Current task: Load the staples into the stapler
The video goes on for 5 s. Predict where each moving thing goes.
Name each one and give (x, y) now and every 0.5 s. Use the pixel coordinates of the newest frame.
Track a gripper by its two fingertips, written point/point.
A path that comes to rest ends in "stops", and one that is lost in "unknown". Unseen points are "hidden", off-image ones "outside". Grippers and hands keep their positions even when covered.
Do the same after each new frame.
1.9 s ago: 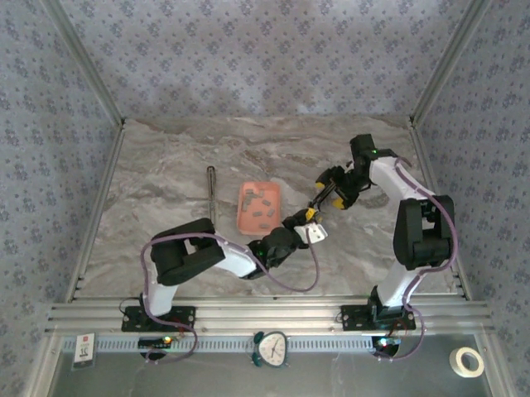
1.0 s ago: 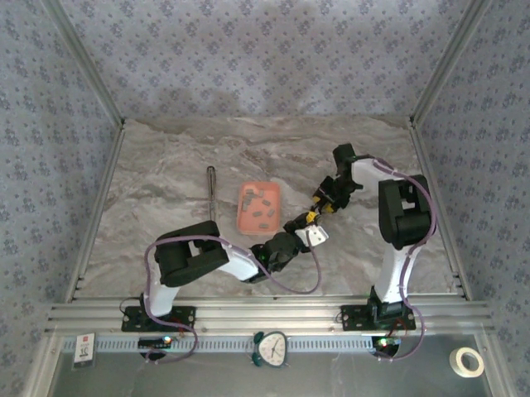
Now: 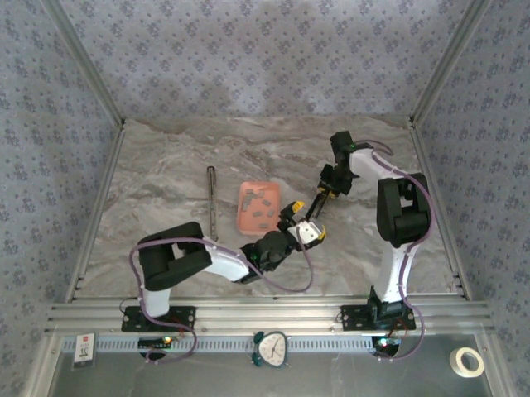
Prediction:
black stapler: (318, 203) (312, 203) (307, 202) stops
robot's left gripper: (304, 205)/(321, 225) (265, 183)/(290, 196) (206, 185)/(232, 184) (204, 200)/(227, 196) (226, 198)/(248, 193) (235, 200)/(256, 196) (245, 205)/(265, 200) (234, 190)/(255, 183) (196, 191)/(216, 182) (180, 204)/(198, 192) (178, 204)/(196, 192)
robot's right gripper: (323, 190)/(328, 193) (313, 189)/(318, 190) (301, 194)/(310, 194) (301, 183)/(316, 184) (305, 204)/(319, 207) (303, 200)/(317, 204) (298, 198)/(312, 201) (297, 190)/(309, 187) (286, 210)/(289, 200) (272, 216)/(271, 207) (265, 218)/(264, 209)

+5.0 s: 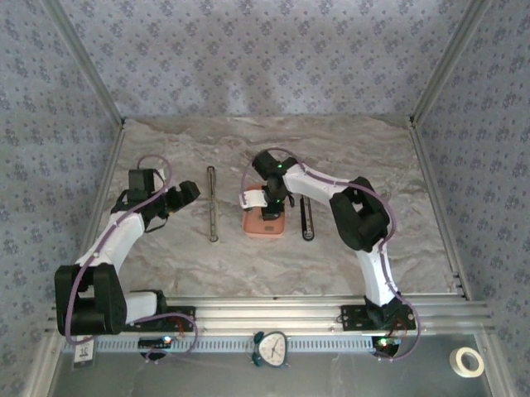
robot's left gripper: (178, 204)/(196, 192) (178, 204)/(196, 192) (178, 204)/(196, 192) (176, 203)/(196, 194) (186, 203)/(207, 199) (191, 203)/(213, 201) (191, 204)/(213, 203) stops
robot's right gripper: (266, 217)/(264, 209) (262, 219)/(260, 212) (261, 216)/(260, 213) (264, 210)/(264, 207) (286, 218)/(288, 216) (319, 233)/(322, 233) (338, 234)/(341, 235) stops

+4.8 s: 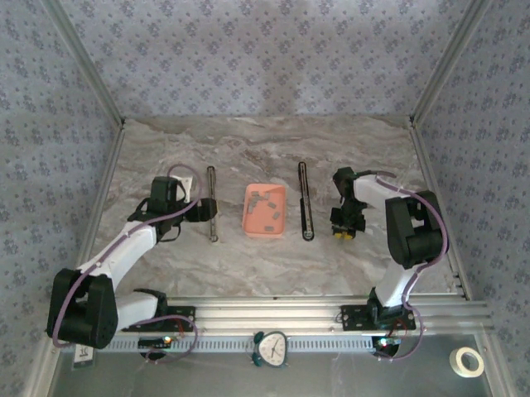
robot's right gripper: (339, 237)/(344, 238) (334, 227)/(338, 228) (315, 212)/(320, 212) (309, 215)/(313, 215) (309, 222)/(313, 222) (309, 223)/(313, 223) (307, 224)/(313, 224) (301, 211)/(309, 211) (285, 213)/(297, 213) (280, 218)/(287, 218) (285, 225)/(290, 224)

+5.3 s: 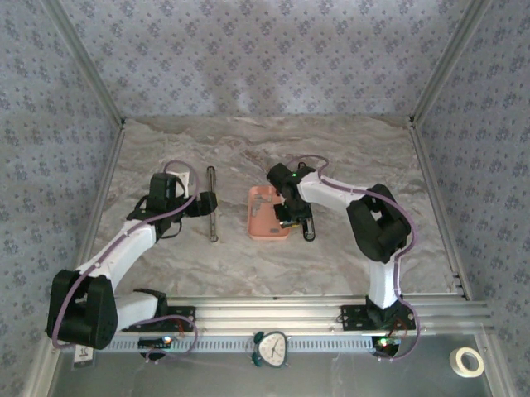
robot's left gripper: (192, 202)/(214, 199) (191, 204)/(213, 202) (191, 206)/(213, 203) (191, 206)/(213, 202) (190, 211)/(212, 206) (190, 210)/(212, 205) (191, 212)/(212, 206) (190, 212)/(212, 207) (190, 215)/(212, 209) (195, 214)/(215, 208) (221, 217)/(241, 215)
robot's right gripper: (287, 226)/(291, 226) (288, 231)/(291, 230) (286, 224)/(295, 221) (278, 213)/(288, 212) (276, 216)/(289, 217) (277, 218)/(289, 219) (275, 218)/(286, 219) (273, 223)/(280, 224) (272, 224)/(277, 224) (275, 213)/(280, 213) (299, 218)/(304, 219)

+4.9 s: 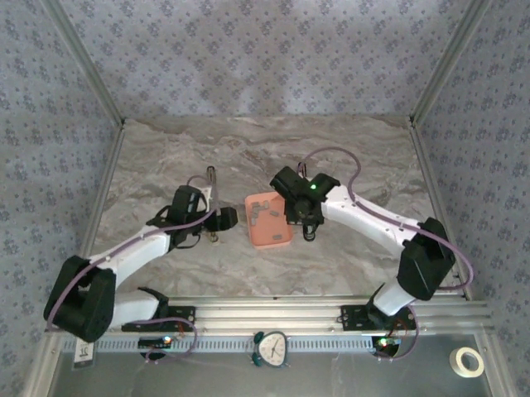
pink tray of staples: (269, 220) (269, 220) (272, 220) (272, 220) (272, 220) (272, 220) (272, 220) (272, 220) (275, 220) (277, 220) (280, 220)
robot's left gripper: (215, 219)/(235, 216) (239, 210)/(258, 209) (252, 208)/(271, 207) (215, 193)/(235, 188) (175, 207)/(194, 196) (170, 213)/(189, 201) (170, 214)/(190, 202) (170, 214)/(190, 202) (170, 213)/(189, 201) (180, 214)/(199, 205) (207, 207)/(221, 203)
robot's right gripper: (298, 218)/(303, 218) (301, 217)/(306, 218) (305, 218)/(309, 218) (269, 212)/(274, 212) (235, 213)/(240, 213) (227, 220)/(232, 220) (229, 224)/(233, 224) (227, 224)/(235, 224) (226, 223)/(240, 223) (239, 215)/(255, 216) (246, 197)/(262, 199)

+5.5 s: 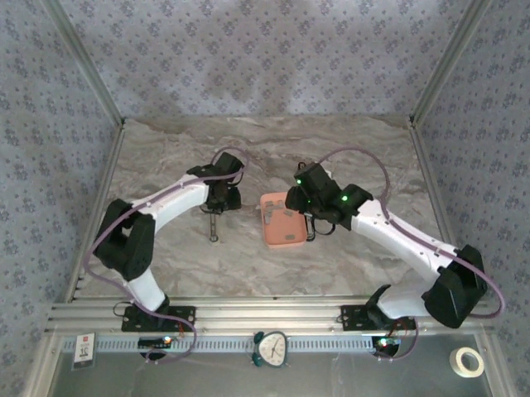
robot's left gripper: (224, 207)/(234, 205) (223, 216)/(233, 215) (226, 218)/(234, 217) (227, 221)/(235, 220) (228, 223)/(233, 223) (227, 213)/(230, 213) (191, 212)/(195, 211) (184, 229)/(188, 228) (184, 232)/(192, 230) (184, 231)/(190, 230) (184, 225)/(187, 224)

